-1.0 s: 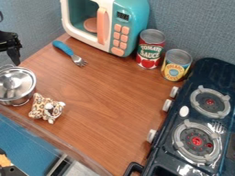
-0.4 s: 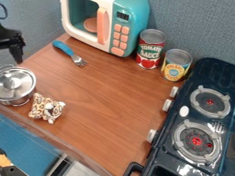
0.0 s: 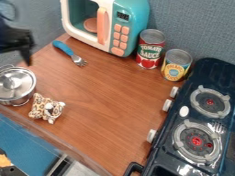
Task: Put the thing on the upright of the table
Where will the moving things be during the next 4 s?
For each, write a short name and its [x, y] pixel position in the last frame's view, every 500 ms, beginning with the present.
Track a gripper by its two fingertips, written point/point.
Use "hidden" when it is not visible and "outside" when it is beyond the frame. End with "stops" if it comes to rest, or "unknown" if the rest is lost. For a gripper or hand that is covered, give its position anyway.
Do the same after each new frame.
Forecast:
leopard plush toy: [46, 108] [46, 108] [46, 108] [47, 108] [51, 106] [81, 92] [130, 67] [141, 73] [142, 85]
black robot gripper: [29, 66]/[0, 77] [53, 80]/[26, 96] [62, 100]/[39, 116] [63, 107]/[42, 118] [64, 107]/[45, 115] [91, 96]/[71, 98] [141, 72]/[120, 72] [150, 80]/[132, 77] [152, 88]/[132, 83]

